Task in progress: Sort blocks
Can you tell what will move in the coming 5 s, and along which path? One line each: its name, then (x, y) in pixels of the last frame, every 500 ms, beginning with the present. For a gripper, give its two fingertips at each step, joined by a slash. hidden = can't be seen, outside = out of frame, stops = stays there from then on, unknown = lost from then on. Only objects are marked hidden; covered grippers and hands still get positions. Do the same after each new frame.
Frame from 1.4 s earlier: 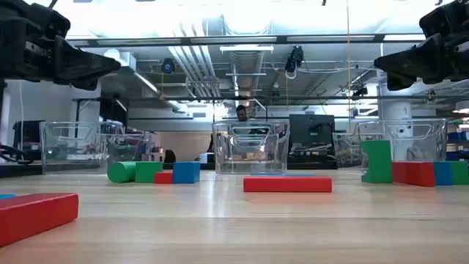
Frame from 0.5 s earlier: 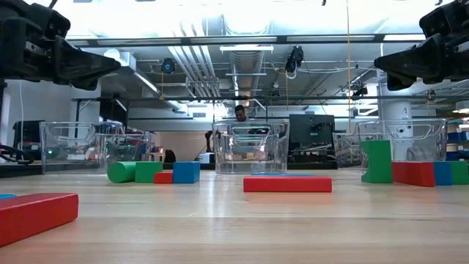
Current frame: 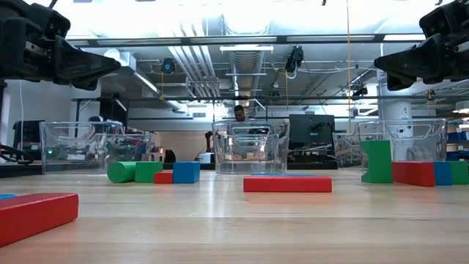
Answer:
left gripper: (119, 64)/(120, 66) (119, 59)/(120, 61) (119, 54)/(120, 57) (104, 9)/(108, 15) outside outside outside (147, 9)/(132, 16) (131, 31)/(130, 32) (115, 53)/(127, 47) (102, 68)/(116, 63)
right gripper: (375, 62)/(374, 64) (375, 62)/(374, 64) (374, 62)/(373, 64) (373, 60)/(372, 62) (377, 2)/(374, 7) outside outside outside outside outside outside

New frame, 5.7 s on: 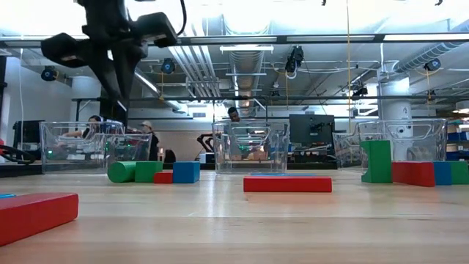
green cylinder: (125, 172) (125, 172) (125, 172) (125, 172) (125, 172) (124, 172) (124, 172) (124, 172) (127, 163) (137, 117) (140, 82)
left gripper: (117, 100)/(126, 100) (100, 137)/(119, 138) (109, 144)/(133, 145) (110, 154)/(133, 156) (112, 161)/(135, 162) (111, 170)/(134, 172) (106, 181)/(127, 182) (106, 181)/(126, 182) (107, 171)/(127, 173) (117, 123)/(135, 123) (128, 89)/(141, 86)

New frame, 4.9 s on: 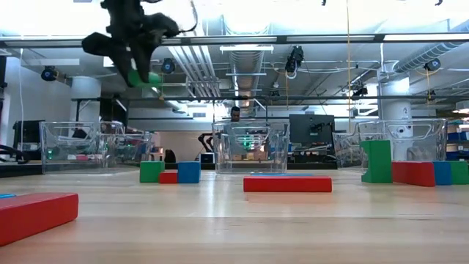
green cylinder: (144, 79) (126, 95) (116, 112) (111, 127) (95, 159) (93, 165) stops
left gripper: (131, 87)/(145, 83) (116, 101)/(128, 98) (105, 118)/(118, 115) (104, 124)/(118, 123) (103, 123)/(122, 122) (105, 115)/(121, 113) (108, 87)/(124, 83) (107, 65)/(117, 54) (125, 67)/(137, 55) (114, 65)/(120, 56) (113, 67)/(118, 56)

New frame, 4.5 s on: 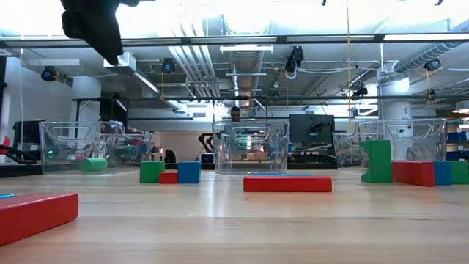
right gripper: outside outside outside outside (280, 62)/(278, 67) (307, 139)/(304, 139) (309, 161)/(304, 159) (305, 169)/(297, 165) (292, 153)/(288, 151) (317, 176)/(307, 172) (320, 198)/(310, 191)

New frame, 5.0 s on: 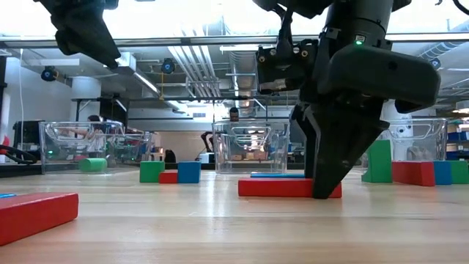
long red block: (289, 188) (276, 152) (263, 115) (255, 92) (259, 110) (253, 134) (252, 168) stops
left gripper: (116, 68)/(119, 56) (116, 68)/(120, 56) (116, 68)/(120, 56) (116, 68)/(120, 56) (116, 68)/(122, 55) (118, 67)/(124, 55) (122, 59)/(131, 49) (131, 39)/(145, 37) (139, 19)/(159, 25) outside outside
right gripper: (320, 198)/(310, 191) (301, 158)/(295, 154) (283, 118)/(279, 117) (270, 91)/(268, 93) (271, 111)/(269, 112) (264, 110)/(262, 112) (270, 88)/(268, 93) (293, 45)/(290, 51) (317, 2)/(313, 10) (331, 0)/(327, 4) (328, 0)/(322, 4)

